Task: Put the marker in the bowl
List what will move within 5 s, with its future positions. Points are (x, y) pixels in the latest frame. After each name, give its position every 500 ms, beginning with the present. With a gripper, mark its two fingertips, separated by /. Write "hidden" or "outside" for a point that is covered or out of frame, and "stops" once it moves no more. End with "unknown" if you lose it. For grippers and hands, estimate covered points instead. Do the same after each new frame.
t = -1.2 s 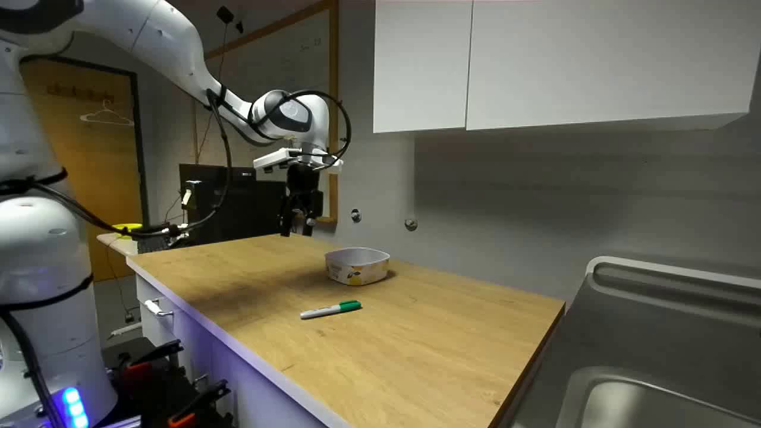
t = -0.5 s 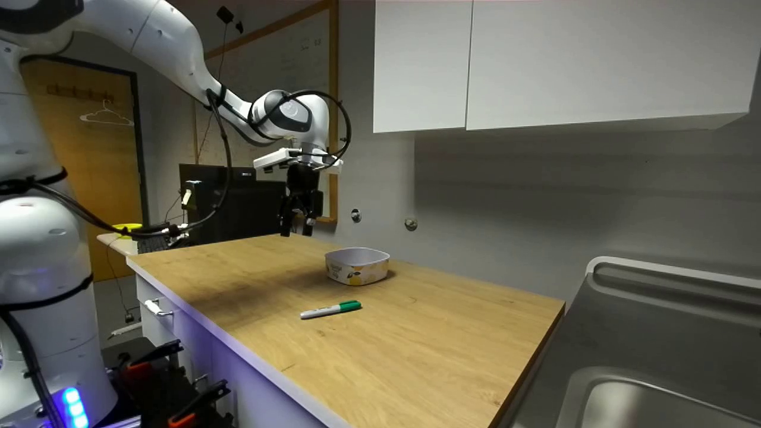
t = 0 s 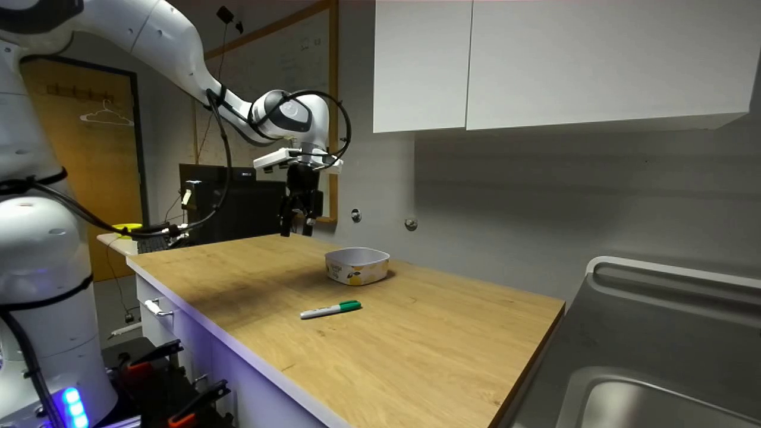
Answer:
gripper: (307, 234)/(287, 235) (309, 235)/(288, 235) (323, 255)/(303, 252) (347, 274)/(327, 269) (367, 275)/(347, 269) (369, 303)/(349, 292) (363, 309)/(345, 296) (358, 320)/(341, 306) (355, 319)/(342, 308) (348, 315)/(344, 311) (348, 310)/(344, 307)

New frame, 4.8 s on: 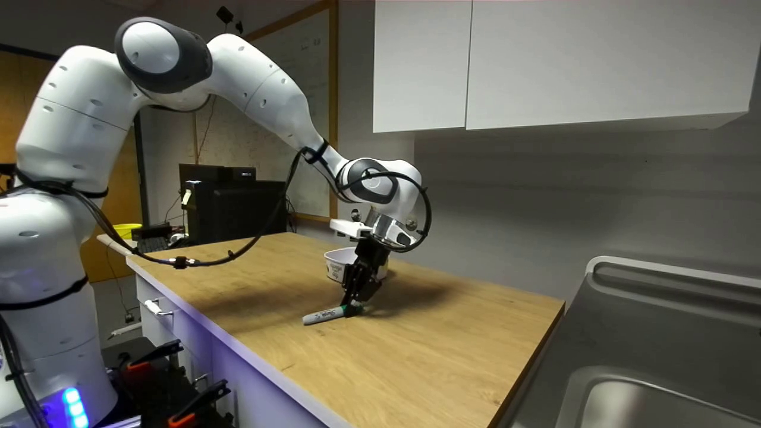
green-capped marker: (333, 314) (334, 285) (329, 242) (321, 219) (331, 219) (342, 219) (347, 227) (347, 231) (347, 231) hidden hidden
gripper: (348, 315)/(344, 311) (350, 286)/(345, 283) (344, 237)/(339, 236) (332, 213)/(327, 214) (337, 204)/(332, 205) (354, 211)/(350, 212) (357, 226)/(353, 226) (358, 232)/(354, 232) (358, 229)/(353, 229) (362, 224)/(347, 225) (364, 217)/(347, 218)

